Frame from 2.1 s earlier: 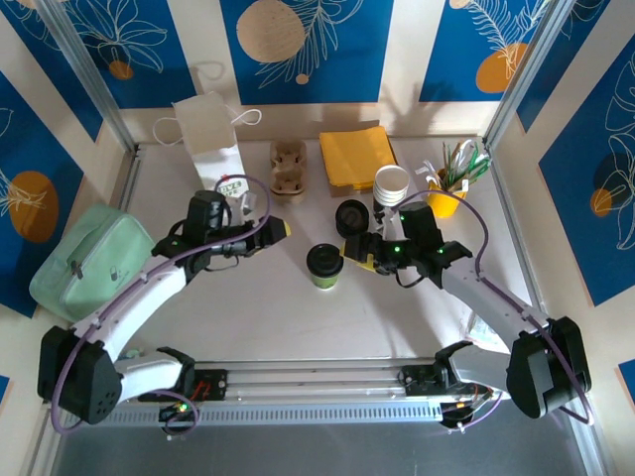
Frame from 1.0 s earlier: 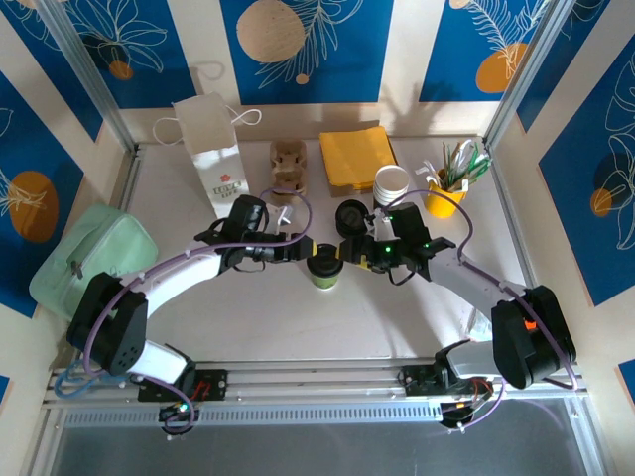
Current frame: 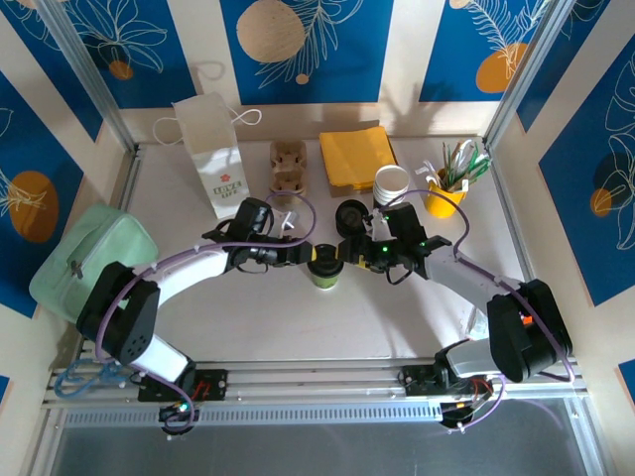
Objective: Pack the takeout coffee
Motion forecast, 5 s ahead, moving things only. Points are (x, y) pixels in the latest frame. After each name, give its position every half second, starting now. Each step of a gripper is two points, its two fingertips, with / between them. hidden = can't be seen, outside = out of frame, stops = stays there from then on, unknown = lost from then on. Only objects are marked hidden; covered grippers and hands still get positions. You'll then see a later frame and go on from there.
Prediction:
green coffee cup with black lid: (324, 266) (324, 266) (324, 266) (328, 268) (327, 268) (327, 268) (327, 268) (327, 268) (327, 268) (335, 264) (344, 260)
robot's left gripper: (306, 259)/(315, 257) (307, 259)/(314, 257) (307, 259)/(315, 258) (310, 260)/(319, 260) (304, 257)/(317, 257) (260, 239)/(281, 238) (238, 241)/(262, 238) (237, 244)/(261, 241) stops
robot's right gripper: (338, 255)/(354, 261) (338, 256)/(354, 261) (337, 256)/(352, 261) (339, 254)/(355, 259) (337, 244)/(354, 248) (320, 249)/(351, 245) (317, 262)/(351, 253) (317, 263)/(347, 253) (318, 263)/(344, 255) (318, 263)/(344, 254) (321, 259)/(346, 252)

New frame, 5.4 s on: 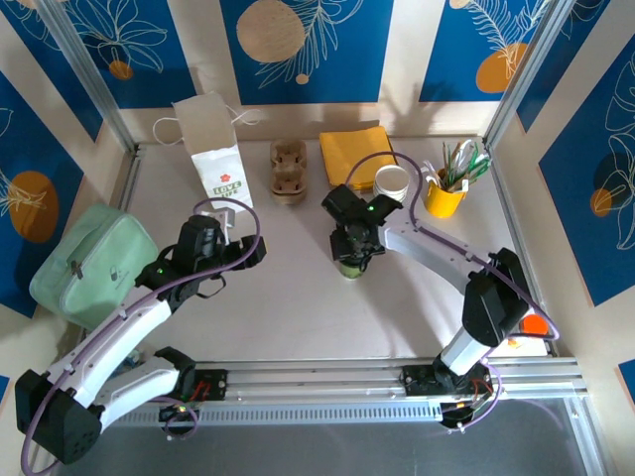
green coffee cup with black lid: (351, 256) (390, 245) (421, 238) (436, 235) (443, 233) stops
robot's left gripper: (237, 247)/(261, 243) (238, 247)/(261, 243) (238, 249)/(261, 245) (240, 249)/(263, 244) (240, 249)/(263, 244) (240, 249)/(263, 244) (240, 249)/(263, 244) (240, 249)/(262, 244) (239, 248)/(262, 244) (240, 247)/(262, 243) (264, 224)/(285, 219)
robot's right gripper: (345, 251)/(370, 246) (384, 239)/(410, 240) (415, 229)/(441, 235) (435, 223)/(459, 233) (441, 221)/(465, 231) (442, 214)/(468, 226) (441, 215)/(468, 227) (434, 216)/(462, 227) (433, 219)/(462, 229) (407, 201)/(437, 208) (339, 208)/(365, 205)

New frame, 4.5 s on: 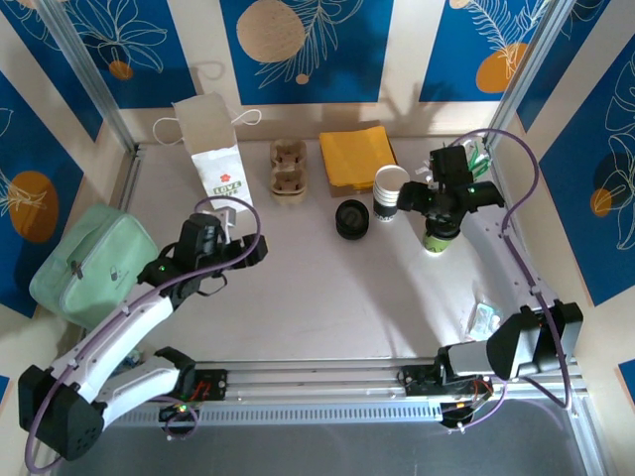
brown pulp cup carrier: (288, 168) (288, 168) (288, 168) (288, 168) (288, 168) (288, 166) (292, 161) (294, 162) (295, 198) (304, 232) (306, 238)
robot's left gripper: (239, 247)/(262, 243) (264, 224)/(285, 219) (268, 205)/(285, 197) (269, 197)/(279, 190) (268, 194)/(277, 187) (272, 189)/(275, 186) (275, 184)/(276, 183) (272, 173)/(272, 173) (261, 214)/(261, 213) (268, 241)/(269, 241) (271, 245)/(271, 245)
robot's right gripper: (408, 201)/(439, 209) (339, 208)/(366, 205) (340, 230)/(365, 227) (332, 233)/(357, 228) (334, 230)/(359, 225) (333, 228)/(359, 223) (333, 228)/(359, 223) (333, 227)/(359, 223) (333, 218)/(360, 212) (306, 228)/(332, 217) (302, 246)/(327, 231)

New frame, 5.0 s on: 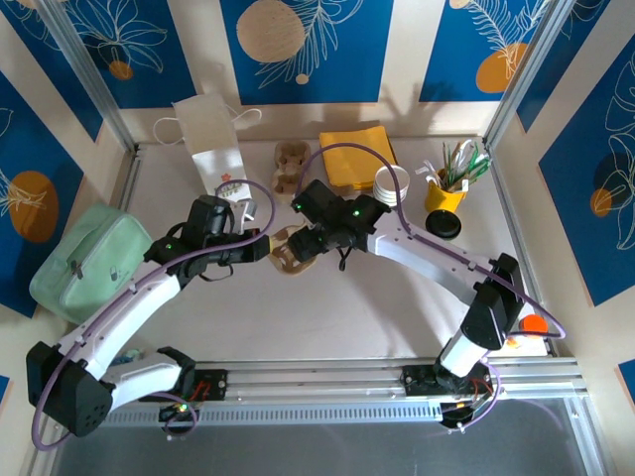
brown pulp cup carrier: (306, 238) (307, 239) (307, 239) (307, 239) (310, 240) (316, 245) (321, 247) (324, 248) (327, 248) (334, 244) (340, 239)
white paper takeout bag: (213, 156) (213, 156) (213, 156) (213, 156) (213, 156) (213, 156) (213, 156) (213, 156) (213, 156) (224, 176) (234, 196)
robot's left gripper: (271, 245)/(271, 245) (271, 246)/(271, 246) (271, 246)/(271, 246) (271, 246)/(271, 246) (263, 245)/(276, 244) (186, 188)/(207, 177) (169, 160)/(191, 149) (174, 144)/(191, 137) (175, 140)/(182, 137) (185, 142)/(185, 142) (191, 165)/(191, 164)
robot's right gripper: (302, 246)/(327, 231) (303, 244)/(325, 232) (304, 245)/(321, 236) (305, 244)/(321, 235) (308, 243)/(321, 236) (318, 249)/(330, 242) (322, 254)/(334, 247) (325, 254)/(337, 247) (328, 253)/(341, 246) (330, 253)/(343, 246) (333, 249)/(346, 242)

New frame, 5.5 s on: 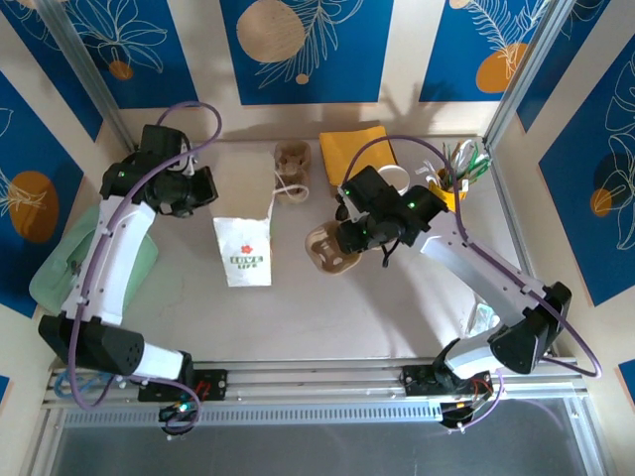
brown pulp cup carrier: (346, 235) (358, 221) (369, 207) (348, 207) (327, 207) (307, 207) (303, 216) (297, 233) (297, 244) (296, 251) (296, 257)
white paper takeout bag: (244, 216) (266, 234) (288, 251) (290, 252) (293, 254) (296, 255) (296, 255) (296, 257) (296, 265) stops
robot's left gripper: (213, 195)/(213, 195) (236, 221)/(236, 221) (256, 233)/(256, 233) (263, 236)/(268, 234) (233, 230)/(246, 227) (204, 232)/(218, 229) (195, 233)/(210, 230) (195, 235)/(210, 232) (195, 236)/(211, 233) (196, 238)/(213, 236) (202, 239)/(218, 236)
robot's right gripper: (346, 241)/(360, 235) (361, 226)/(376, 221) (365, 210)/(380, 204) (351, 197)/(366, 189) (321, 199)/(334, 187) (306, 214)/(314, 198) (300, 222)/(307, 205) (297, 241)/(303, 225) (295, 250)/(301, 234) (298, 264)/(305, 249) (296, 268)/(303, 254)

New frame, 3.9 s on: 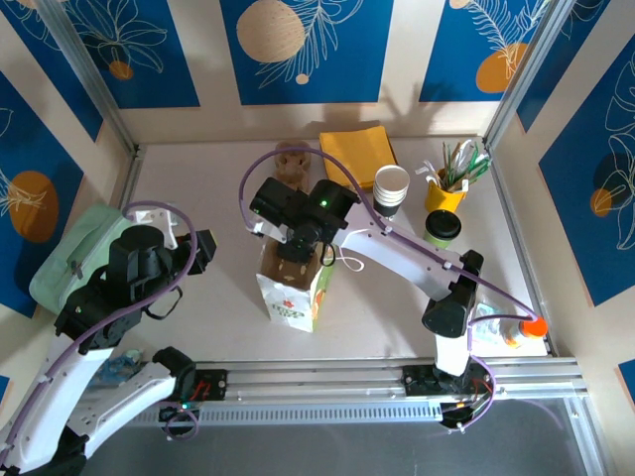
brown pulp cup carrier: (297, 243) (296, 249) (296, 256) (297, 258) (298, 257) (297, 257) (298, 256) (298, 257) (297, 262) (296, 268) (295, 274)
robot's left gripper: (195, 236)/(211, 233) (196, 238)/(213, 235) (199, 239)/(216, 236) (243, 240)/(257, 241) (262, 246)/(270, 248) (259, 245)/(261, 245) (257, 242)/(258, 242) stops
robot's right gripper: (295, 250)/(301, 234) (299, 262)/(306, 247) (297, 268)/(303, 254) (296, 267)/(303, 253) (297, 265)/(304, 252) (299, 266)/(307, 253) (300, 268)/(308, 255) (298, 269)/(306, 256) (297, 272)/(304, 260) (296, 276)/(304, 264) (297, 280)/(304, 267)

